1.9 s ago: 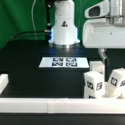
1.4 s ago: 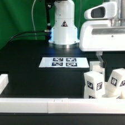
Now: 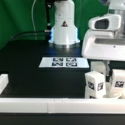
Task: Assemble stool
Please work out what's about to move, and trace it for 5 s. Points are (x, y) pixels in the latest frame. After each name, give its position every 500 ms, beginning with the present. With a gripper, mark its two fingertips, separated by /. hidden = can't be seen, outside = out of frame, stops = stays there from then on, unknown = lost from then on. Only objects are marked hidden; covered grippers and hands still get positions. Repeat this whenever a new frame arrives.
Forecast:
white stool leg: (118, 83) (114, 83) (114, 82) (115, 82) (115, 82) (115, 82) (115, 82) (115, 82) (115, 81) (115, 82) (116, 83)
white stool leg: (96, 85) (95, 85) (95, 83) (94, 83) (93, 83) stops
white stool leg: (98, 74) (99, 74) (102, 73) (102, 73) (101, 74) (100, 74) (100, 74) (100, 74) (101, 74) stops
gripper: (112, 76)/outside (113, 75)/(122, 78) (116, 75)/(120, 79) (122, 76)/(120, 79) (119, 63)/outside (110, 64)/outside (106, 68)/outside (105, 76)/outside (110, 75)/(123, 76) (112, 74)/(122, 78) (115, 74)/(121, 78)

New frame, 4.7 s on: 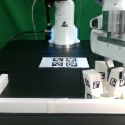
white stool leg: (116, 82) (117, 83) (118, 84) (118, 84) (118, 84) (118, 84) (118, 84) (117, 85) (117, 85) (111, 86) (104, 86)
white stool leg: (93, 83) (92, 83) (92, 83) (92, 83) (92, 83) (92, 83) (92, 83) (92, 83) (91, 83) (87, 77) (91, 74)
white stool leg: (101, 74) (102, 74) (102, 74) (102, 74) (102, 74) (102, 74) (102, 74) (102, 74) (102, 74) (110, 75) (115, 79)
round white stool seat: (103, 94) (103, 94) (103, 94) (103, 94) (103, 94) (103, 94) (103, 94) (103, 94) (103, 94) (100, 92) (101, 92)
gripper: (113, 74)/(122, 78) (119, 75)/(120, 79) (120, 75)/(118, 80) (115, 70)/outside (112, 71)/outside (110, 72)/outside (114, 75)/outside (116, 81)/outside (116, 83)/(123, 77) (107, 81)/(117, 80) (102, 80)/(115, 81)

